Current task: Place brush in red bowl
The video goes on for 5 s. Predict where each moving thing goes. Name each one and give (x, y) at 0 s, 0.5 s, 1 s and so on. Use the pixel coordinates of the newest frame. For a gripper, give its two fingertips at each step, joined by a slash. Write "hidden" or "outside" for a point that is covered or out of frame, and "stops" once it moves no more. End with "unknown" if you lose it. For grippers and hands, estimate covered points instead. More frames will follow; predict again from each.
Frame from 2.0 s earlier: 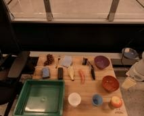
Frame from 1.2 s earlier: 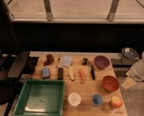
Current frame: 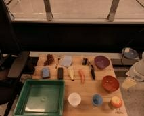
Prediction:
robot's right gripper: (124, 87)/(127, 74) (119, 82)/(123, 70) (101, 76)/(106, 65) (94, 76)/(98, 65) (93, 76)/(98, 65) (90, 75)/(95, 66) (89, 74)/(94, 66) (88, 73)/(93, 66) (88, 73)/(93, 66) (89, 72)/(94, 65) (90, 73)/(95, 67)

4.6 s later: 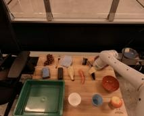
dish brush with black handle: (90, 68) (90, 67) (90, 67) (88, 69) (86, 67) (90, 67) (96, 67) (102, 68) (109, 71) (109, 71) (116, 73)
robot's right gripper: (89, 73)/(94, 65) (90, 73)/(95, 68) (92, 72)/(93, 70) (92, 72)/(93, 71) (91, 69)/(91, 69) (93, 67)/(94, 67) (100, 69)/(101, 69) (106, 69)/(107, 69) (115, 74)/(116, 73) (115, 74)/(115, 73) (120, 75)/(120, 75)

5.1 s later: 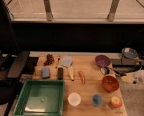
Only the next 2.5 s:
dish brush with black handle: (117, 74) (120, 78) (122, 82) (123, 86) (122, 89) (122, 93)
red bowl: (110, 84) (110, 84) (110, 84) (111, 84) (112, 85) (113, 86)
robot's right gripper: (122, 76)/(123, 76) (128, 80)/(128, 80) (130, 85)/(131, 84) (128, 89)/(130, 87) (123, 92)/(131, 87) (122, 91)/(130, 85)

